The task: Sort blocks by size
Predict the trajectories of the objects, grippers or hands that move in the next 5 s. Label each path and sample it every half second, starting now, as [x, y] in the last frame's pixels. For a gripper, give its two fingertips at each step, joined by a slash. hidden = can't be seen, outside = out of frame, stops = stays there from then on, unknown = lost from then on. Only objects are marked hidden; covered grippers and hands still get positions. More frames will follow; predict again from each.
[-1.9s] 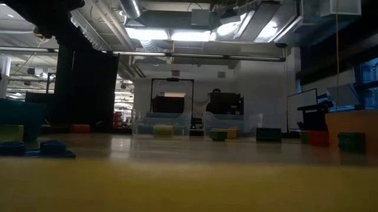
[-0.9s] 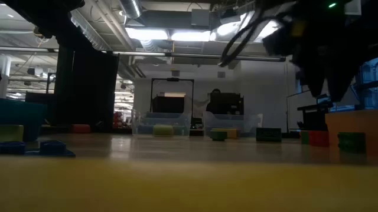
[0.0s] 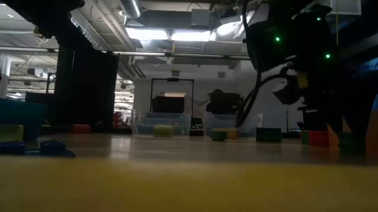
green square block: [352, 143] [352, 143] [339, 112] hidden hidden hidden hidden hidden hidden hidden hidden
blue block: [35, 151] [35, 151] [35, 151] [35, 151] [35, 151] [35, 151] [35, 151] [35, 151] [44, 151] [133, 115] [239, 55]
robot's left gripper: [97, 54]/[92, 47] [97, 54]/[92, 47] [97, 54]/[92, 47] [106, 48]/[101, 40] [123, 41]/[104, 26] [112, 57]/[65, 41] [84, 72]/outside [83, 126]/outside [82, 171]/outside [132, 125]/[91, 126] [255, 46]/[247, 43]
robot's right gripper: [363, 139]/[342, 133] [362, 145]/[348, 140] [351, 114]/[340, 112] outside outside outside outside outside outside outside outside/[337, 21]

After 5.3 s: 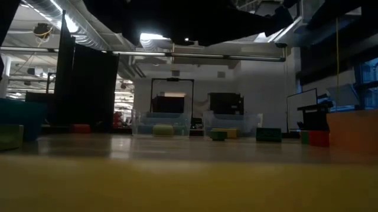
blue block: [279, 19] [281, 12] [283, 1] hidden hidden hidden hidden hidden hidden hidden hidden
robot's left gripper: [274, 23]/[272, 24] [273, 7]/[276, 11] outside outside outside [262, 51]/[260, 58] [223, 19]/[216, 19] [159, 38]/[151, 33] [126, 50]/[115, 44] [119, 60]/[108, 56] [119, 60]/[108, 55]
robot's right gripper: [284, 5]/[307, 28] outside/[301, 15] outside/[293, 12] outside outside/[311, 7] outside outside [331, 47]/[338, 47] [235, 68]/[245, 68] [207, 95]/[223, 96] [208, 136]/[225, 134]

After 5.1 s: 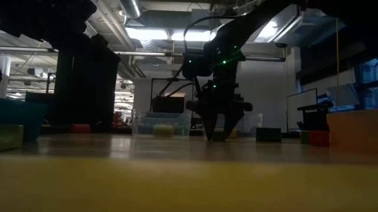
small green block: [219, 135] [249, 136] [279, 137] hidden hidden hidden hidden hidden hidden hidden hidden
robot's right gripper: [208, 137]/[225, 135] [220, 139]/[228, 139] [285, 140]/[291, 138] outside outside outside outside [284, 98]/[281, 88] [283, 99]/[281, 93] [271, 128]/[276, 124] [264, 131]/[270, 126]

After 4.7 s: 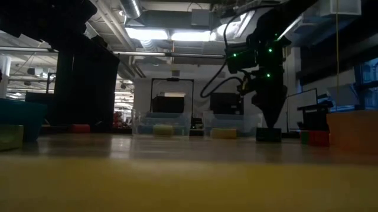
long dark green block: [269, 135] [269, 135] [263, 135] [242, 125] [203, 87] [180, 63] [177, 58] [172, 50] [169, 48] [170, 49] [166, 56]
robot's left gripper: [118, 62]/[107, 57] [118, 62]/[107, 57] [118, 62]/[107, 57] [119, 61]/[108, 55] [125, 57]/[118, 43] [150, 51]/[146, 36] [164, 59]/[165, 45] [169, 49]/[171, 34] [173, 43]/[174, 30] [173, 43]/[174, 38] [170, 48]/[170, 43]
robot's right gripper: [270, 127]/[274, 121] [267, 138]/[273, 134] [266, 141]/[270, 140] [244, 129]/[248, 130] [194, 93]/[198, 98] [174, 65]/[180, 72] [169, 57]/[175, 65] [165, 49]/[171, 58] [161, 48]/[168, 57] [161, 48]/[168, 57] [160, 46]/[170, 60]

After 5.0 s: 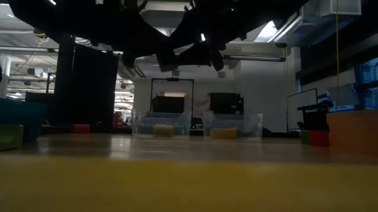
robot's left gripper: [170, 48]/[170, 43] [56, 13]/outside outside outside outside outside [21, 66]/outside [67, 43]/[15, 19] [38, 89]/outside [7, 134]/outside [5, 149]/outside
robot's right gripper: [160, 46]/[170, 60] [165, 42]/[170, 65] [167, 46]/[172, 68] [167, 46]/[172, 68] [167, 46]/[172, 68] [167, 46]/[172, 68] [167, 46]/[172, 68] [167, 46]/[172, 68] [167, 46]/[172, 69] [169, 50]/[174, 71] [168, 49]/[174, 71]

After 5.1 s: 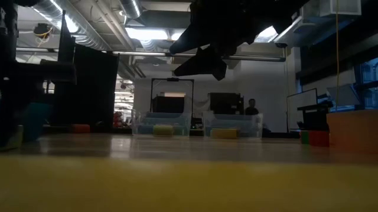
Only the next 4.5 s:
lime green block: [9, 137] [14, 115] [21, 65] [24, 91] [34, 98] [39, 98] [39, 98] [39, 98] [39, 98] hidden
robot's left gripper: [0, 150]/outside [25, 124]/outside [34, 73]/[12, 74] [21, 82]/outside [46, 81]/[21, 83] [122, 21]/outside [125, 52]/[77, 10] [74, 119]/outside [105, 171]/outside [53, 184]/outside
robot's right gripper: [169, 49]/[174, 71] [170, 47]/[174, 70] [173, 36]/[175, 65] [189, 11]/[184, 52] [201, 26]/[194, 64] [267, 14]/[238, 67] outside/[322, 22] outside/[314, 125] outside/[286, 87] [354, 106]/[247, 95]

